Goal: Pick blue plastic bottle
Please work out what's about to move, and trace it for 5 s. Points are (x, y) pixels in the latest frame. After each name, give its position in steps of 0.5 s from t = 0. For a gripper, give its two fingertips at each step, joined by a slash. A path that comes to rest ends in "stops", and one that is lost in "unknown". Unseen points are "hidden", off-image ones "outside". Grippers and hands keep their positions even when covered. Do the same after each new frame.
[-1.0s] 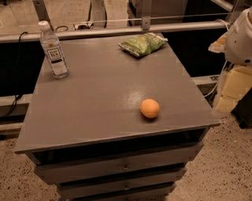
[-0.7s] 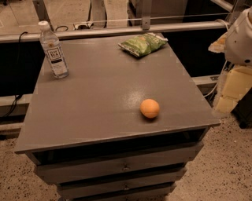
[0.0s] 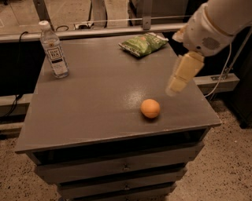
clear plastic tea bottle: (54, 52) (54, 52) (54, 52) (54, 52) (54, 52) (54, 52) (54, 52) (54, 52) (54, 52) (56, 49) (61, 42)
robot gripper: (170, 93)/(174, 38) (130, 70)/(142, 23) (107, 60)/(123, 19) (90, 55)/(109, 20) (75, 54)/(94, 23) (64, 54)/(83, 28) (55, 56)/(72, 33) (48, 59)/(62, 37) (41, 62)/(52, 41) (41, 56)/(47, 46) (48, 47)/(52, 40)

